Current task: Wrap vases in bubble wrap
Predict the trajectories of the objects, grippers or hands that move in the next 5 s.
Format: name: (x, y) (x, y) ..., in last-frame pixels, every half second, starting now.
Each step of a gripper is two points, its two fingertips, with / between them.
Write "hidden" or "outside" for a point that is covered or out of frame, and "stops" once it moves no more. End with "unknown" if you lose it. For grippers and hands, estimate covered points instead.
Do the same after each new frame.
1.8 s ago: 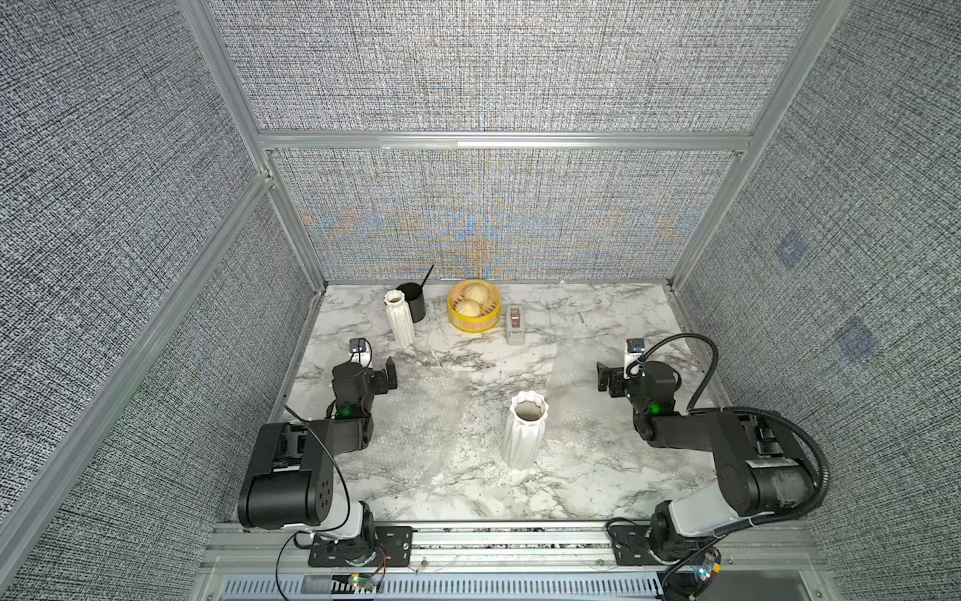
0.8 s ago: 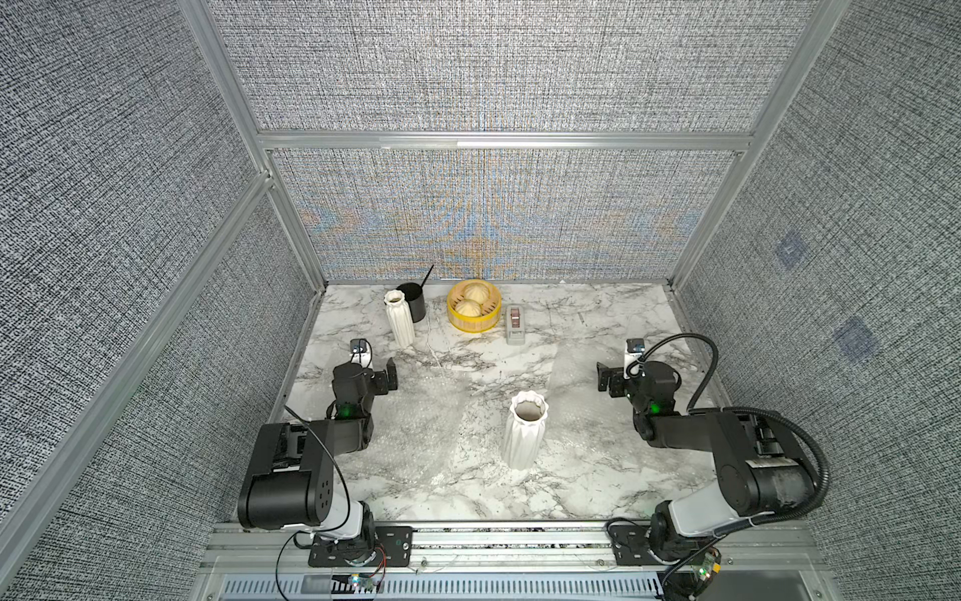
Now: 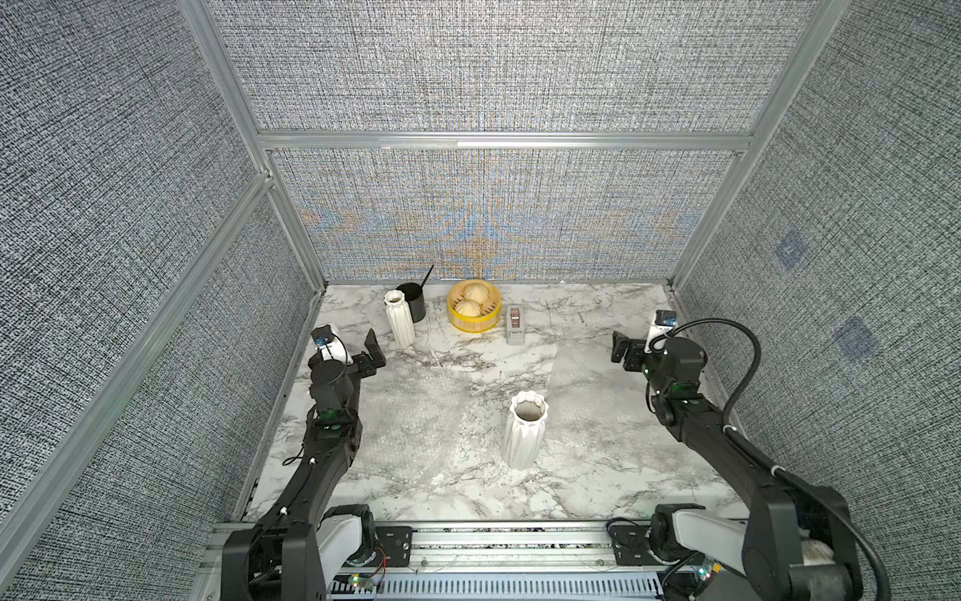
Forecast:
large white ribbed vase: (524, 431) (524, 431) (524, 431) (524, 431) (524, 431) (523, 430) (527, 416) (553, 383) (590, 396) (616, 409) (613, 407)
robot's left gripper: (332, 343)/(371, 331) (361, 347)/(391, 332) (400, 364)/(431, 355) (424, 379)/(457, 377) (439, 376)/(474, 376) (439, 373)/(474, 374) (440, 368)/(475, 370) (447, 367)/(481, 366) (502, 380)/(530, 381) (538, 387)/(561, 388) (547, 397)/(561, 398)
robot's right gripper: (616, 332)/(653, 336) (590, 347)/(620, 348) (558, 419)/(578, 390) (527, 452)/(543, 413) (513, 442)/(530, 404) (505, 440)/(519, 404) (507, 428)/(520, 398) (532, 371)/(554, 354) (595, 368)/(623, 371) (605, 382)/(631, 390) (603, 378)/(629, 386)

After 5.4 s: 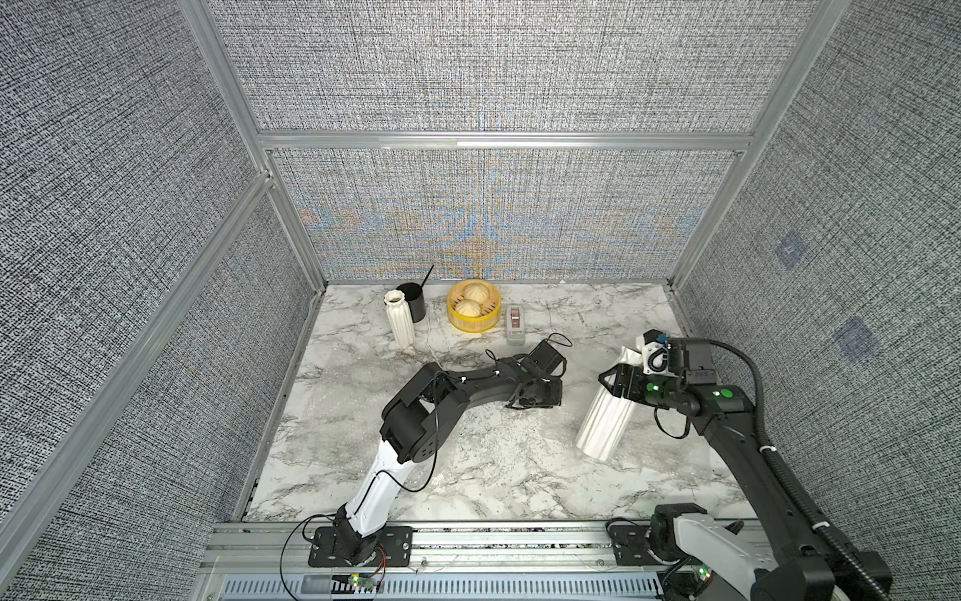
large white ribbed vase: (611, 406) (593, 402) (559, 404) (539, 411) (533, 416) stops
robot's left gripper: (555, 401)/(555, 401) (537, 410)/(538, 410) (513, 430)/(513, 429) (500, 423)/(513, 420) (479, 418)/(492, 414) (476, 417)/(489, 414) (475, 415)/(488, 411) (470, 406)/(483, 402) (439, 408)/(454, 403) (428, 419)/(445, 413) (428, 421)/(445, 415)
robot's right gripper: (601, 377)/(626, 385) (587, 370)/(611, 376) (537, 379)/(560, 384) (519, 387)/(544, 390) (513, 390)/(539, 392) (511, 396)/(536, 400) (508, 395)/(540, 401) (516, 378)/(549, 381) (491, 401)/(519, 392) (494, 417)/(513, 411) (502, 417)/(512, 413)

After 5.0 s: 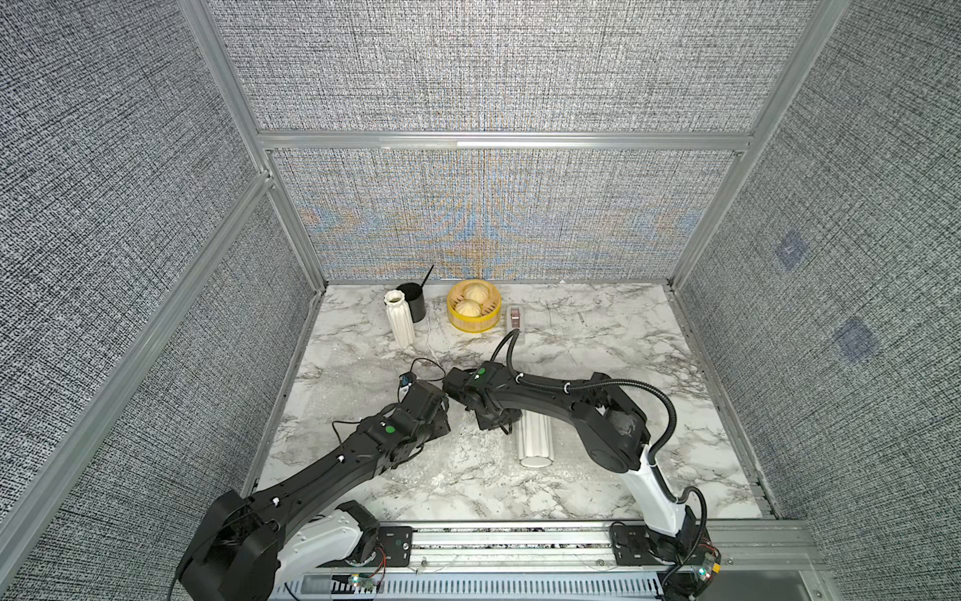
large white ribbed vase: (535, 421) (538, 421) (542, 421) (551, 421) (562, 421) (578, 421) (587, 421) stops
clear bubble wrap sheet: (495, 418) (499, 418) (503, 418) (510, 418) (522, 418) (535, 418) (545, 419) (551, 420) stops
robot's left gripper: (427, 421)/(445, 415) (433, 418)/(451, 412) (445, 417)/(463, 411) (466, 412)/(484, 406) (496, 405)/(513, 399) (524, 395)/(540, 389) (537, 390)/(555, 383) (549, 391)/(574, 384) (557, 394)/(583, 387) stops
robot's right gripper: (501, 417)/(512, 413) (512, 413)/(514, 412) (522, 413)/(522, 413) (531, 413)/(532, 413) (547, 412)/(548, 412) (568, 412)/(568, 412) (580, 402)/(580, 402) (590, 403)/(591, 403) (593, 399)/(607, 399) (588, 419)/(611, 422) (570, 422)/(603, 424)

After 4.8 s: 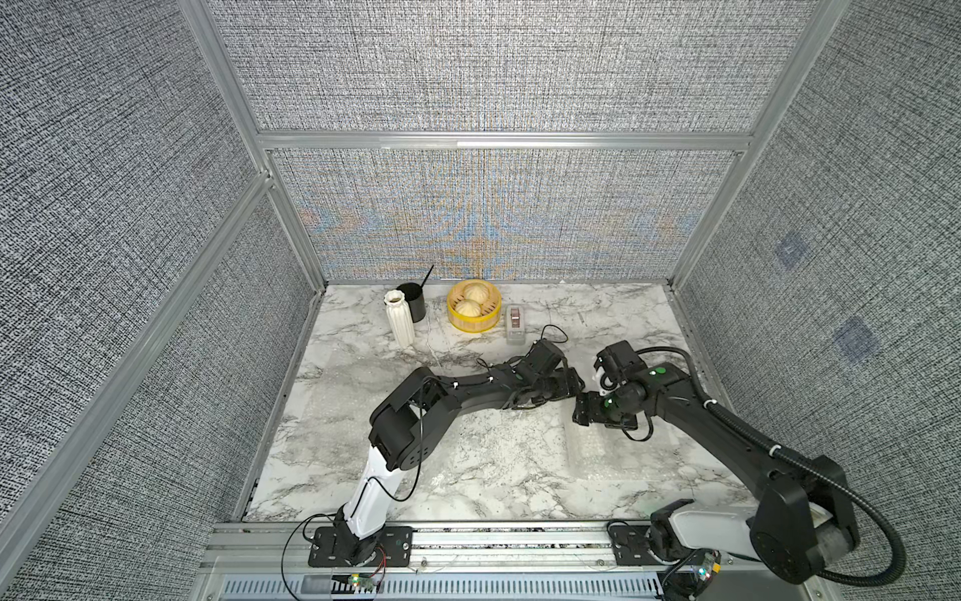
large white ribbed vase: (589, 421) (589, 421) (565, 421) (529, 422) (527, 422) (526, 422) (525, 423) (521, 424) (506, 427) stops
clear bubble wrap sheet: (554, 421) (554, 421) (541, 421) (521, 422) (520, 422) (518, 422) (518, 423) (516, 424) (506, 427) stops
robot's left gripper: (556, 393)/(583, 386) (554, 394)/(580, 387) (519, 393)/(545, 384) (491, 404)/(518, 396) (495, 408)/(521, 400) (494, 410)/(519, 402) (494, 410)/(519, 401) (492, 412)/(517, 402) (477, 414)/(505, 403) (470, 411)/(498, 400) (468, 422)/(496, 410)
robot's right gripper: (574, 419)/(605, 423) (568, 427)/(601, 428) (553, 430)/(580, 429) (514, 432)/(538, 431) (511, 436)/(539, 434) (524, 429)/(556, 421) (500, 438)/(535, 426) (503, 439)/(534, 429) (497, 439)/(522, 432) (499, 442)/(523, 439) (506, 437)/(526, 437)

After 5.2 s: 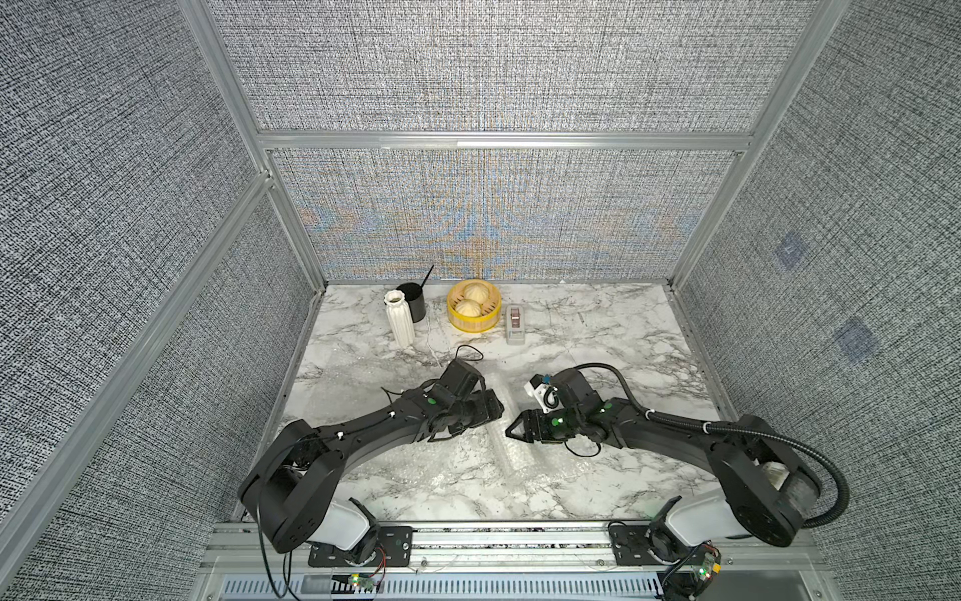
large white ribbed vase: (508, 430) (514, 430) (517, 430) (517, 430) (517, 430) (518, 431) (520, 431) (527, 428) stops
clear bubble wrap sheet: (508, 430) (512, 430) (515, 430) (515, 430) (515, 430) (517, 431) (519, 431) (523, 428) stops
robot's left gripper: (474, 420)/(502, 408) (491, 418)/(517, 408) (495, 418)/(520, 408) (496, 416)/(521, 407) (496, 416)/(521, 406) (496, 412)/(523, 402) (498, 408)/(526, 399) (499, 402)/(528, 393) (505, 407)/(534, 398) (510, 415)/(540, 407) (511, 413)/(540, 409)
robot's right gripper: (509, 436)/(527, 438) (515, 436)/(532, 439) (534, 445)/(559, 447) (531, 439)/(555, 438) (520, 428)/(535, 425) (524, 425)/(533, 424) (527, 426)/(545, 426) (538, 425)/(558, 427) (554, 441)/(574, 442) (550, 442)/(571, 444) (561, 420)/(583, 425)

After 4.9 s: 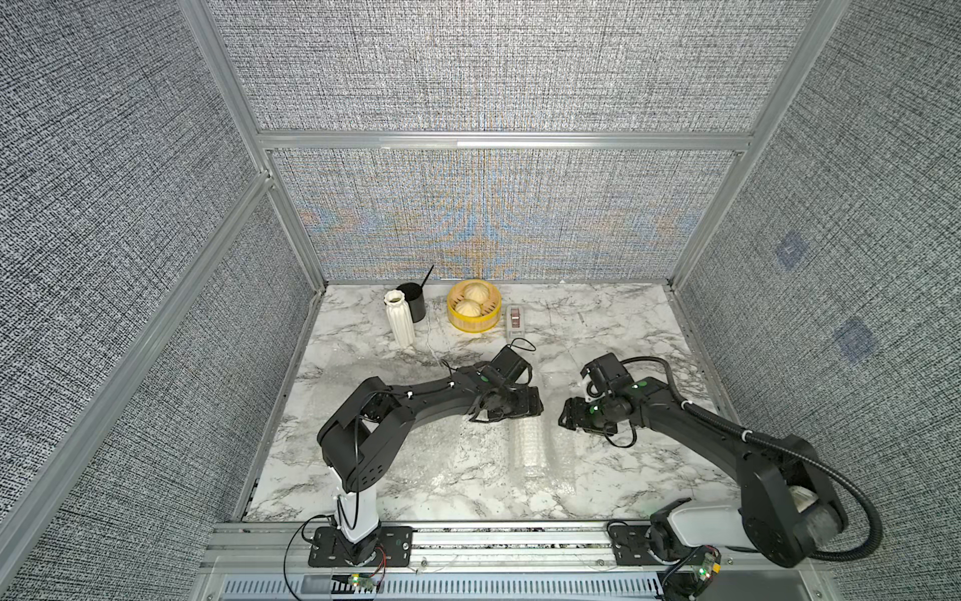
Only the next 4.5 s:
large white ribbed vase: (530, 424) (526, 425) (525, 425) (521, 424) (517, 424) (512, 425) (508, 425) stops
clear bubble wrap sheet: (529, 425) (526, 425) (525, 425) (521, 424) (517, 424) (513, 425) (510, 425) (507, 425) stops
robot's left gripper: (511, 413)/(540, 409) (511, 411)/(540, 412) (512, 411)/(541, 413) (513, 410)/(541, 413) (503, 408)/(533, 412) (498, 410)/(534, 414) (494, 411)/(530, 412) (494, 414)/(521, 414) stops
robot's right gripper: (560, 423)/(583, 427) (564, 412)/(573, 416) (562, 411)/(562, 412) (542, 398)/(542, 399) (531, 397)/(532, 397) (526, 398)/(526, 399) (518, 395)/(519, 395) (517, 392)/(517, 392) (526, 426)/(534, 427) (513, 453)/(516, 453)

